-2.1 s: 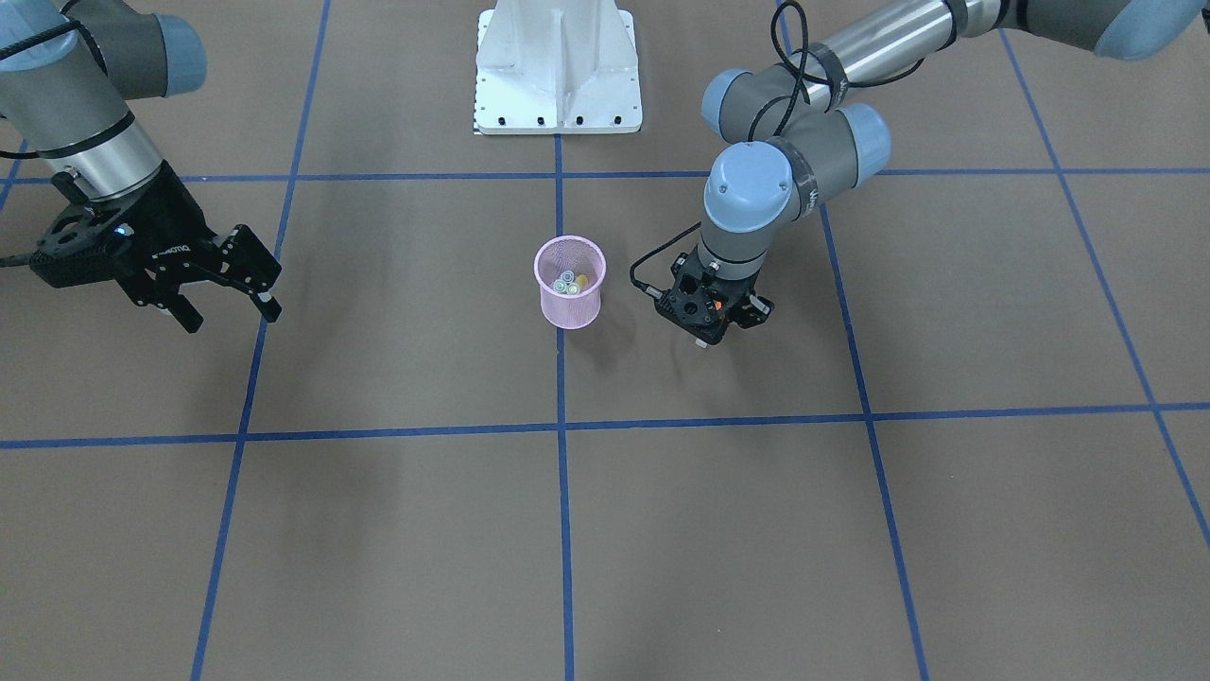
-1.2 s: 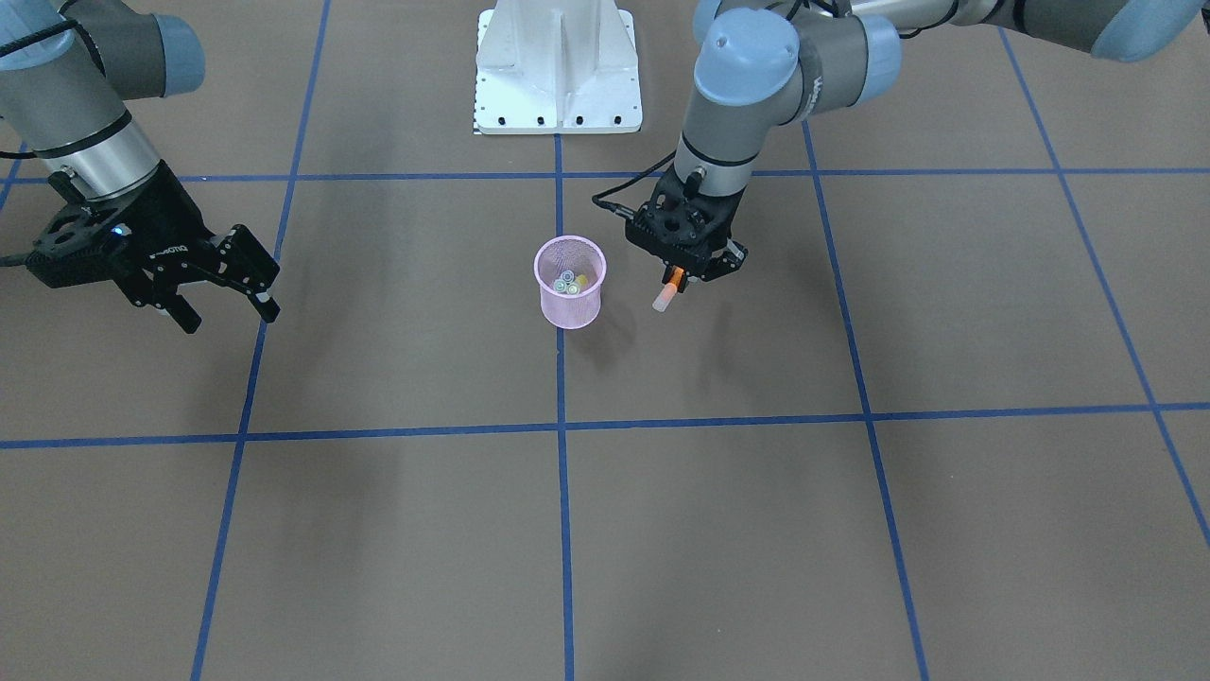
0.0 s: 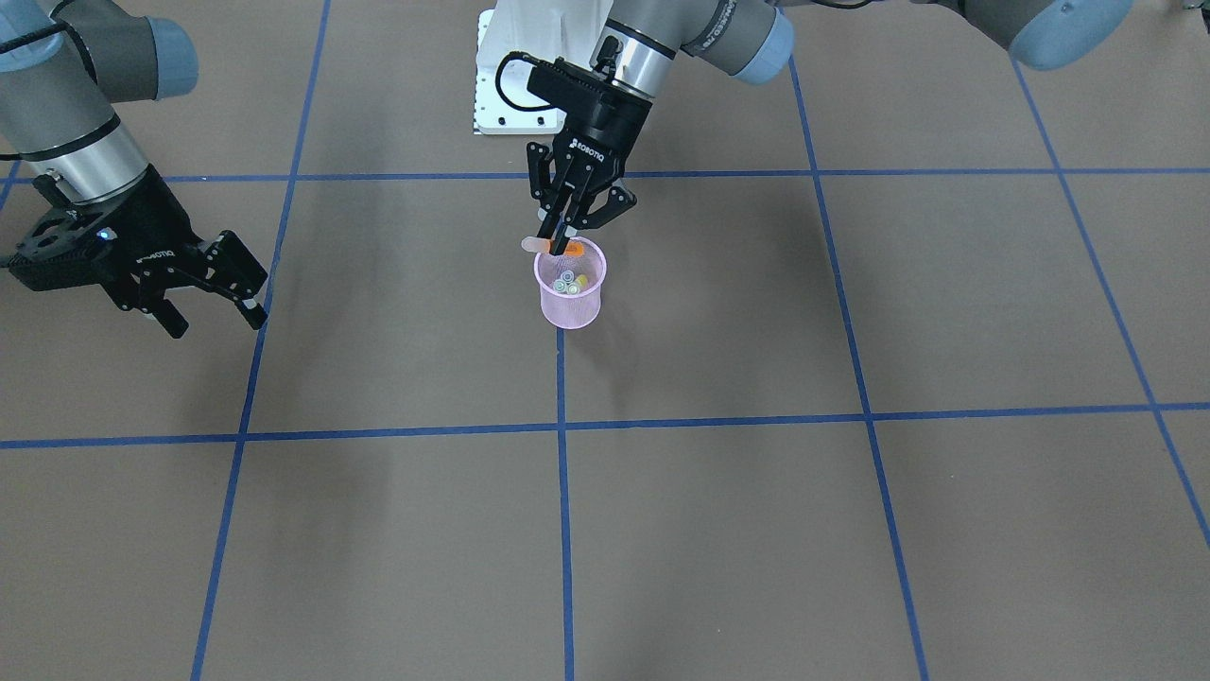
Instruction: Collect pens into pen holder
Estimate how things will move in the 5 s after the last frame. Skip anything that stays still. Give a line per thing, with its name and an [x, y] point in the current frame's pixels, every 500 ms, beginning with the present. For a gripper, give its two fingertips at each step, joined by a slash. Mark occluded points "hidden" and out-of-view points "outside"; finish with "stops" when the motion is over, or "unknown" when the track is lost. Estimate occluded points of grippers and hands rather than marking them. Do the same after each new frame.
orange highlighter pen: [554, 248] [557, 251] [559, 257] [559, 264] stops
robot's left gripper: [553, 253]/[543, 246] [555, 256]/[545, 250] [558, 260]/[548, 253] [559, 262]/[549, 255] [580, 266]/[533, 233] [656, 269]/[598, 235] [862, 323]/[791, 297] [1032, 347]/[952, 332] [1162, 327]/[1087, 326] outside outside
robot's right gripper: [260, 326]/[187, 334] [260, 328]/[187, 335] [261, 328]/[187, 335] [262, 327]/[189, 335] [264, 327]/[190, 335] [217, 345]/[142, 347] [96, 367]/[15, 365] outside outside outside outside

